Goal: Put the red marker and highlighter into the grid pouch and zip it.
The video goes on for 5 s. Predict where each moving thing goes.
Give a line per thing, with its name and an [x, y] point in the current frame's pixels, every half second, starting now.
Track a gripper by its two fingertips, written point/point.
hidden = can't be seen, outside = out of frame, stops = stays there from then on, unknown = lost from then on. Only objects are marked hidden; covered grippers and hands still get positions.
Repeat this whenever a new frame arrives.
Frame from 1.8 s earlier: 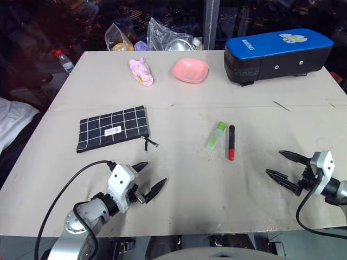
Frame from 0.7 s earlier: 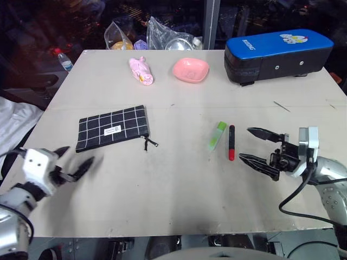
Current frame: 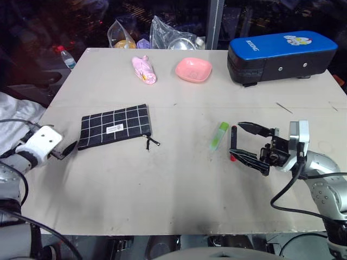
black grid pouch: [114, 127] [139, 123] [150, 120] [151, 120] [156, 119] [160, 113] [160, 107] [170, 104] [190, 99] [197, 108] [202, 114]
left gripper: [55, 126]/[77, 141] [96, 119]/[110, 140] [131, 125]/[138, 147] [140, 129]/[145, 151] [148, 125]/[153, 147] [153, 119]/[158, 134] [155, 119]/[158, 122] [160, 115]/[162, 118] [166, 104]/[168, 107] [173, 113]/[175, 116] [178, 120]/[180, 123]
right gripper: [237, 123]/[229, 150] [243, 125]/[234, 151] [246, 128]/[235, 152] [247, 128]/[236, 153] [248, 127]/[236, 152] [249, 126]/[236, 151] [250, 124]/[235, 147] [252, 122]/[235, 143] [251, 118]/[234, 137] [244, 108]/[226, 122] [237, 101]/[220, 109]

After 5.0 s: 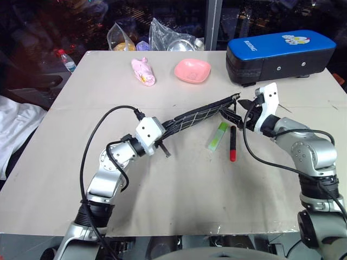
black grid pouch: [202, 114] [203, 115] [204, 115] [205, 115] [207, 115] stops
left gripper: [178, 120]/[180, 123] [180, 122]/[181, 125] [182, 125]/[183, 127] [184, 125]/[185, 127] [187, 125]/[188, 128] stops
right gripper: [237, 101]/[220, 109] [234, 104]/[224, 109] [230, 107]/[229, 108] [223, 110]/[222, 112] [213, 115]/[211, 117] [202, 123]/[200, 128] [209, 127]/[206, 140] [228, 125]/[220, 138] [236, 109]/[225, 120] [230, 105]/[222, 111] [224, 105]/[220, 109]

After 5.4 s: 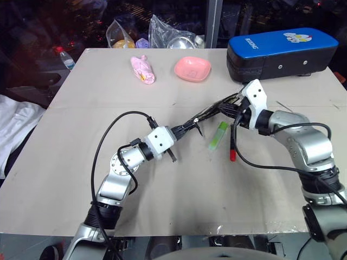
black grid pouch: [209, 114] [206, 114] [204, 113] [203, 113] [204, 113] [207, 112] [211, 110] [205, 107] [197, 103] [196, 102] [206, 108]
red and black marker: [233, 143] [233, 143] [233, 143] [234, 143] [240, 130] [239, 113] [219, 116] [207, 117] hidden hidden hidden
green highlighter: [218, 136] [218, 136] [218, 136] [215, 136] [209, 135] [209, 135] [210, 135] [210, 135] [209, 135] [222, 130] [232, 121]
left gripper: [188, 126]/[189, 128] [188, 124]/[189, 127] [185, 125]/[186, 127] [183, 125]/[184, 127] [184, 125]/[185, 128] [187, 125]/[188, 127] [191, 124]/[192, 126] [186, 119]/[187, 122] [176, 113]/[177, 115] [174, 111]/[175, 113] [183, 116]/[184, 118]
right gripper: [220, 105]/[219, 107] [206, 116]/[204, 119] [225, 129]/[212, 135] [240, 141]/[226, 147] [246, 133]/[242, 137] [247, 109]/[244, 118] [226, 104]/[220, 120] [218, 94]/[208, 119] [220, 114]/[206, 133] [231, 132]/[222, 141] [241, 120]/[237, 128]

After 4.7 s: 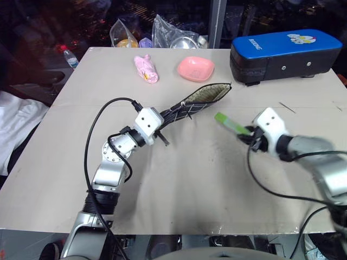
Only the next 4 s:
black grid pouch: [196, 103] [213, 112] [222, 115] [221, 114] [223, 115] [225, 118] [228, 121] [228, 120] [226, 116]
green highlighter: [233, 125] [231, 118] [218, 119] [220, 118] [222, 118] [224, 119] [226, 120] hidden hidden
left gripper: [174, 111]/[176, 113] [188, 119]/[190, 121] [198, 124]/[200, 126] [197, 122]/[198, 125] [200, 123]/[201, 126] [201, 127]/[203, 129] [203, 130]/[205, 132] [202, 127]/[203, 129] [200, 124]/[201, 127]
right gripper: [243, 127]/[237, 135] [240, 115]/[237, 123] [227, 103]/[213, 123] [239, 89]/[229, 121] [222, 121]/[205, 135] [217, 125]/[207, 133] [212, 128]/[209, 131] [234, 119]/[233, 121] [255, 111]/[253, 113]

